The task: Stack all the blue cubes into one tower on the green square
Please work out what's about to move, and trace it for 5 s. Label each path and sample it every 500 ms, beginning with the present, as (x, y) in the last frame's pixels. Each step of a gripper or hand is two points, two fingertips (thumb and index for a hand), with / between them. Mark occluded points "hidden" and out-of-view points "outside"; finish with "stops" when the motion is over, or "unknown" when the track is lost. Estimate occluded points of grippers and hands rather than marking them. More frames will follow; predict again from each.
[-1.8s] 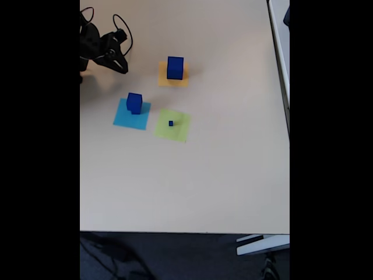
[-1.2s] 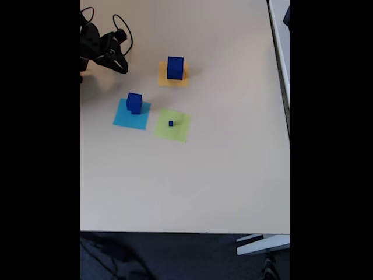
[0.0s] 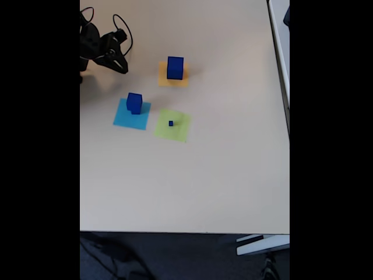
human hand: outside outside outside outside outside outside outside outside (173, 52)/(169, 66) (166, 66)/(161, 79) (155, 88)/(149, 101)

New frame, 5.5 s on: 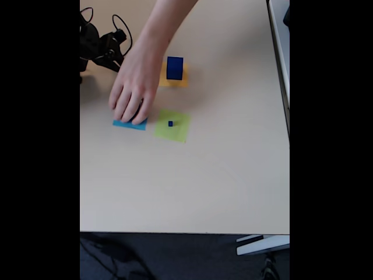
human hand: (143, 111)/(136, 123) (147, 115)/(134, 124) (136, 102)/(131, 115) (137, 101)/(132, 114) (138, 100)/(133, 113) (138, 100)/(132, 114) outside outside outside outside outside

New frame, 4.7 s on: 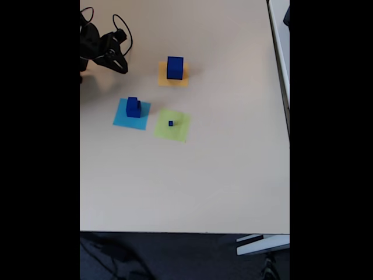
gripper: (126, 72)/(126, 72) (126, 72)/(126, 72) (126, 72)/(126, 72) (126, 72)/(126, 72) (129, 72)/(129, 72) (137, 61)/(137, 61) (137, 53)/(137, 53) (139, 52)/(139, 52) (140, 53)/(140, 53) (142, 53)/(143, 53) (145, 48)/(145, 47)

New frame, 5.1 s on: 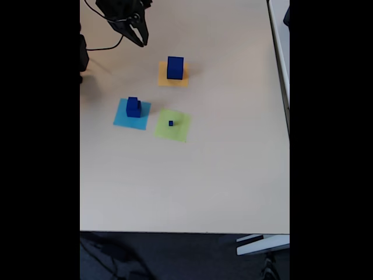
gripper: (145, 46)/(145, 46) (141, 48)/(141, 48) (136, 51)/(136, 51) (135, 53)/(135, 53) (140, 53)/(140, 53) (152, 48)/(153, 48) (164, 53)/(164, 53) (177, 62)/(177, 62) (181, 63)/(181, 63) (180, 76)/(181, 78) (183, 82)/(188, 96)

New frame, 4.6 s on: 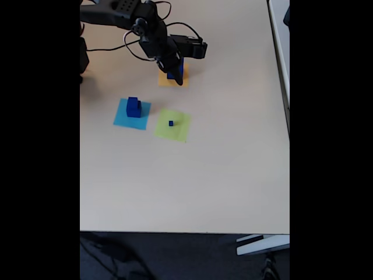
gripper: (180, 79)/(182, 83) (185, 83)/(191, 98) (190, 83)/(198, 99) (180, 90)/(186, 107) (174, 99)/(179, 115) (170, 110)/(173, 126) (170, 117)/(172, 132) (170, 120)/(172, 132) (171, 121)/(172, 126) (172, 121)/(173, 123) (177, 114)/(177, 115)

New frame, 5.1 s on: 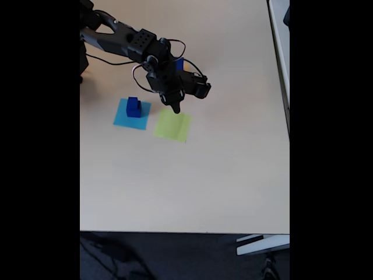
gripper: (178, 108)/(178, 109) (166, 87)/(166, 89) (151, 80)/(151, 82) (144, 86)/(145, 88) (138, 90)/(138, 92) (134, 96)/(134, 97) (134, 98)/(134, 99) stops

